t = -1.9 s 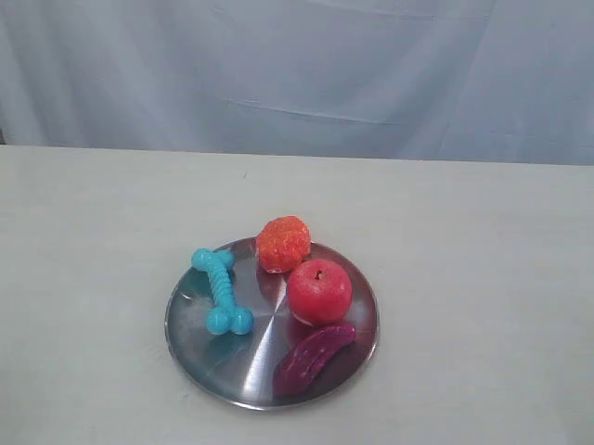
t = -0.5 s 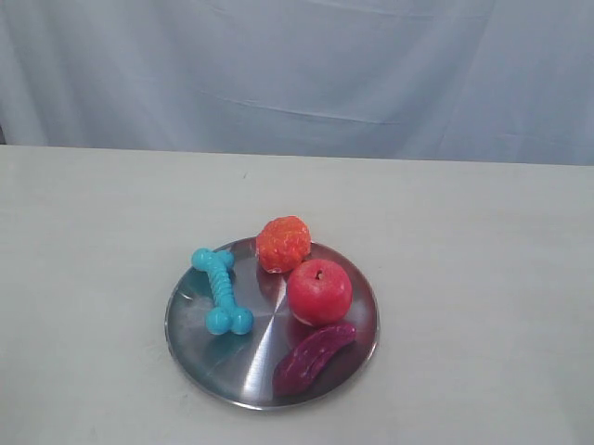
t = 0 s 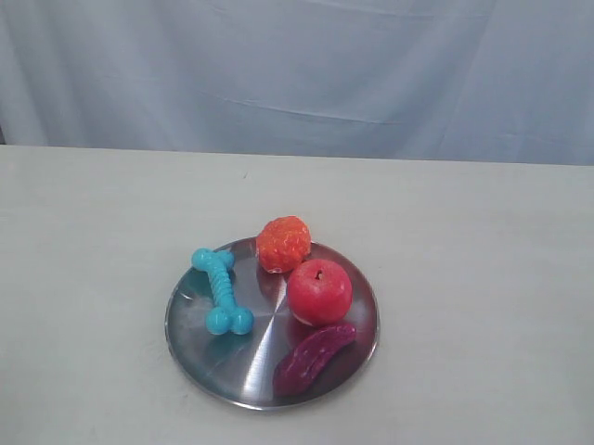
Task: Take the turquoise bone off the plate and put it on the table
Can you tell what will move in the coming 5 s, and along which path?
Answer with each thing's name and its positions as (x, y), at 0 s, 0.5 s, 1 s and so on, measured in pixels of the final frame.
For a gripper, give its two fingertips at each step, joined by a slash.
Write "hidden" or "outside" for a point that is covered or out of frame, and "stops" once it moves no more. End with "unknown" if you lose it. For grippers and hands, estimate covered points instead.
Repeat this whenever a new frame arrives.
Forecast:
turquoise toy bone: (222, 291) (222, 291) (222, 291) (222, 291) (222, 291) (222, 291) (222, 291) (222, 291) (225, 283) (245, 221) (348, 181)
bumpy orange fruit: (283, 244) (283, 244) (283, 244) (283, 244) (283, 244) (283, 244) (283, 244) (283, 244) (274, 240) (269, 238) (269, 238)
red apple: (319, 292) (319, 292) (319, 292) (319, 292) (319, 292) (319, 292) (319, 292) (319, 292) (321, 279) stops
purple sweet potato: (312, 359) (312, 359) (312, 359) (312, 359) (312, 359) (312, 359) (312, 359) (312, 359) (321, 345) stops
robot's right gripper: outside outside (381, 188)/(382, 188) (220, 201)/(220, 201) (226, 277)/(226, 277) (207, 280)/(241, 268) (194, 288)/(238, 273) (192, 289)/(236, 274) (204, 291)/(227, 282) (197, 217)/(225, 210) (355, 155)/(384, 153)

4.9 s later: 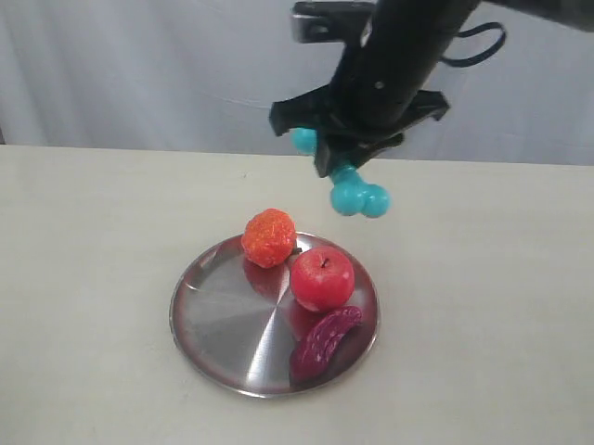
turquoise toy bone: (341, 172) (376, 220) (412, 268) (433, 299) (430, 300) stops
robot's right gripper: (310, 171)/(338, 167) (434, 237)/(461, 237) (418, 285)/(442, 286) (420, 291)/(444, 291) (413, 292)/(451, 291) (422, 238)/(475, 239) (536, 186)/(580, 190) outside outside outside outside

